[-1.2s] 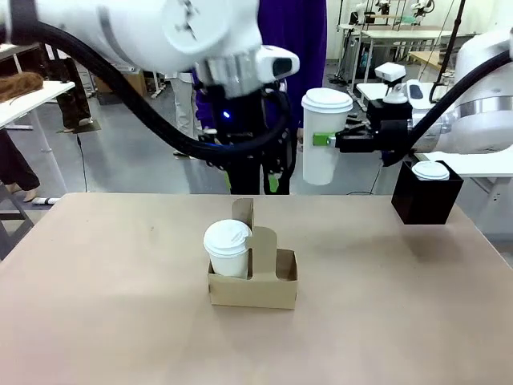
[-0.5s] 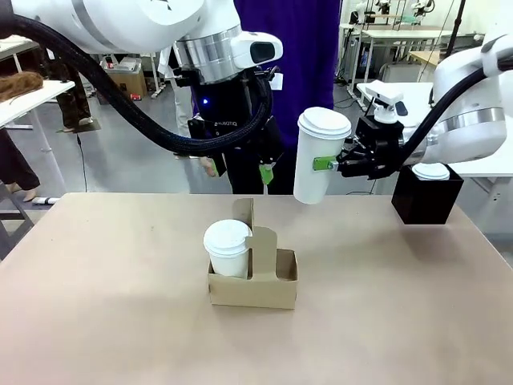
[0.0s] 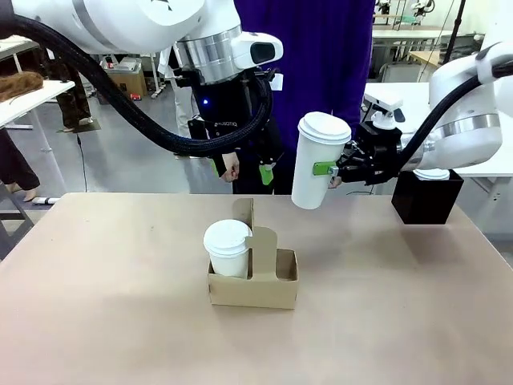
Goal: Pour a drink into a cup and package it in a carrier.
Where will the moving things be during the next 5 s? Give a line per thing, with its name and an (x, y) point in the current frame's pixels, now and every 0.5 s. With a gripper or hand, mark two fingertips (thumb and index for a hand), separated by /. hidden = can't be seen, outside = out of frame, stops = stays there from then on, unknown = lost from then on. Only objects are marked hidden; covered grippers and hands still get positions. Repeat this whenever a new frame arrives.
white lidded paper cup: (318, 160) (314, 176) (302, 195) (289, 213) (286, 226) (286, 237) (285, 247) (283, 251) (281, 256) stops
hand on the left: (237, 176)/(232, 180) (228, 193)/(223, 197) (219, 196)/(213, 201) (209, 199)/(202, 204) (217, 197)/(211, 201) (231, 194)/(225, 197) (241, 192)/(236, 194) stops
hand on the right: (329, 186)/(333, 188) outside outside (311, 183)/(315, 189) (319, 186)/(324, 192) (329, 190)/(334, 194) (337, 193)/(343, 197) (335, 193)/(341, 197) (333, 193)/(339, 197) (336, 193)/(342, 197) (339, 193)/(344, 196)
robot's left gripper: (268, 181)/(226, 173) (256, 150)/(223, 146) (191, 168)/(181, 159) (135, 204)/(140, 187) (135, 228)/(138, 209) stops
robot's right gripper: (297, 150)/(313, 168) (293, 164)/(311, 183) (277, 186)/(298, 204) (266, 202)/(286, 220) (264, 212)/(283, 228) (264, 225)/(283, 241) (263, 238)/(282, 256) (260, 244)/(282, 266) (270, 232)/(293, 256) (305, 218)/(324, 241) (397, 209)/(404, 229)

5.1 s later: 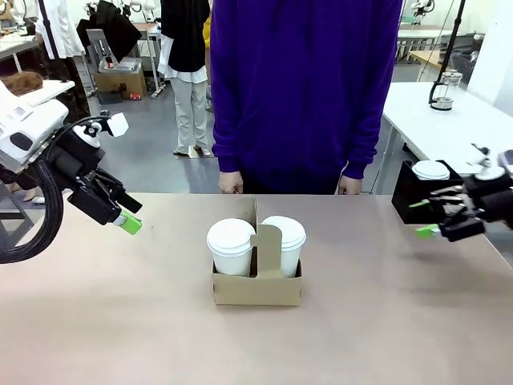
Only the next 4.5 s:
white lidded paper cup: (281, 256) (281, 256) (281, 256) (287, 241) (293, 226) (364, 129) (448, 95) (476, 97) (479, 99) (479, 99)
white lidded paper cup: (232, 258) (232, 258) (232, 258) (242, 239) (251, 220) (351, 130) (425, 97) (457, 99) (462, 101) (463, 101)
brown cardboard cup carrier: (257, 263) (257, 263) (257, 263) (262, 247) (267, 232) (354, 138) (435, 102) (466, 102) stops
hand on the left: (241, 192)/(236, 194) (241, 190)/(235, 193) (241, 180)/(237, 185) (263, 176)/(257, 181) (284, 172)/(276, 177) (371, 86)/(373, 90) (451, 66)/(458, 67) (484, 75)/(490, 76) (424, 115)/(424, 117) (359, 152)/(354, 156)
hand on the right: (339, 192)/(345, 196) (337, 193)/(343, 197) (336, 193)/(341, 197) (327, 176)/(331, 180) (318, 158)/(320, 163) (328, 145)/(329, 149) outside outside outside outside
robot's right gripper: (414, 215)/(418, 235) (445, 225)/(442, 244) stops

